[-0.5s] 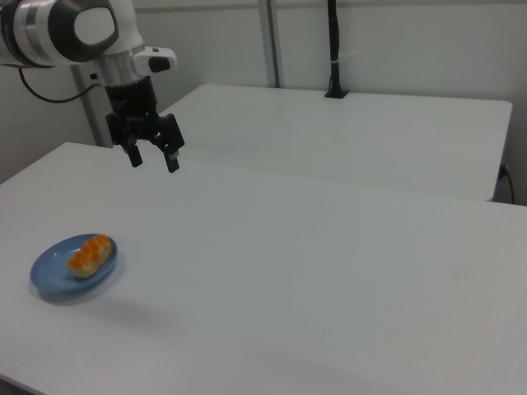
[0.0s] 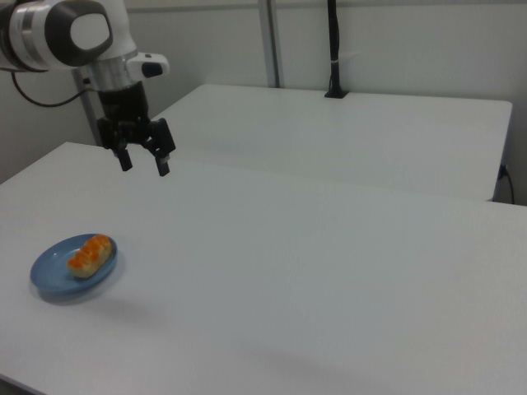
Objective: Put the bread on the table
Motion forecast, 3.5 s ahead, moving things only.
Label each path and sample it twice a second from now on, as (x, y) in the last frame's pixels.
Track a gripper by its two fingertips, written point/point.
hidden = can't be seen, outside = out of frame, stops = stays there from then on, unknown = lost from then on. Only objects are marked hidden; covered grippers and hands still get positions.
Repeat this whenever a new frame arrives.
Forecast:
golden bread roll: (90, 256) (89, 256) (88, 257) (87, 258) (86, 238) (111, 225) (154, 217) (156, 219)
gripper: (164, 174)/(130, 170) (118, 202)/(86, 198) (98, 247)/(69, 244) (91, 258)/(75, 257) (82, 249)/(73, 248) (117, 213)/(109, 212) (156, 217)/(147, 215) (172, 200)/(144, 196)

